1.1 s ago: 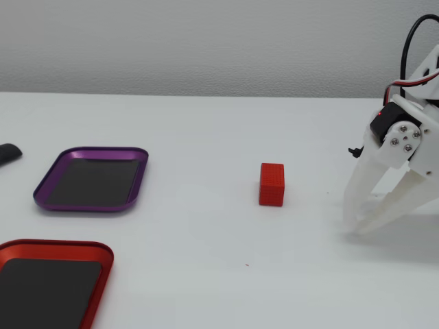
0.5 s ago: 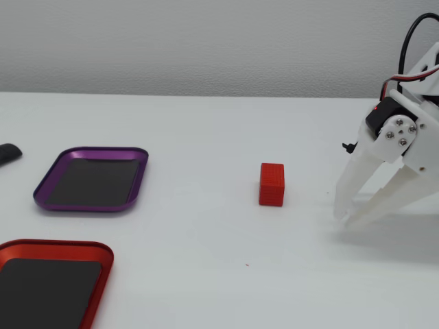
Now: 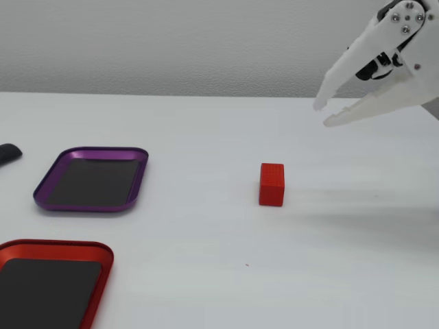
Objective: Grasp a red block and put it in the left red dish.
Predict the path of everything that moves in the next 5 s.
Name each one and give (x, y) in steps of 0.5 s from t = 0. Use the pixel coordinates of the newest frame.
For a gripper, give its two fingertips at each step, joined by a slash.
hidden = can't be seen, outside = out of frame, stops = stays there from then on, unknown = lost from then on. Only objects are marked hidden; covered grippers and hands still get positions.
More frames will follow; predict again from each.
red block: (272, 184) (272, 184) (272, 184) (272, 184) (272, 184) (277, 156) (284, 120) (283, 105) (234, 168) (119, 221) (27, 268)
white robot gripper: (316, 108)/(325, 124) (278, 123)/(313, 143) (239, 138)/(301, 162) (237, 158)/(298, 181) (240, 173)/(295, 194) (251, 144)/(293, 171) (262, 105)/(292, 140) (264, 86)/(283, 128) (209, 150)/(230, 192) (93, 207)/(123, 245) (0, 257)/(40, 291)

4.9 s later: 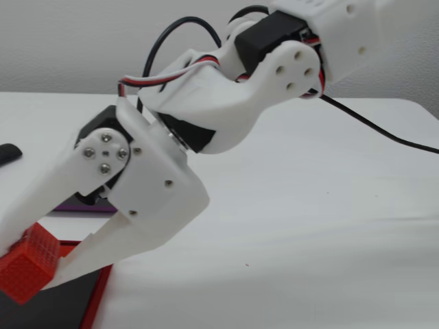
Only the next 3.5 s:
red block: (27, 263) (25, 287) (22, 310) (21, 315) stops
white robot gripper: (0, 252)/(38, 288) (0, 276)/(48, 306) (0, 299)/(57, 323) (0, 199)/(88, 247) (143, 63)/(240, 124) (214, 82)/(298, 138) (258, 139)/(324, 188) (284, 173)/(340, 219)

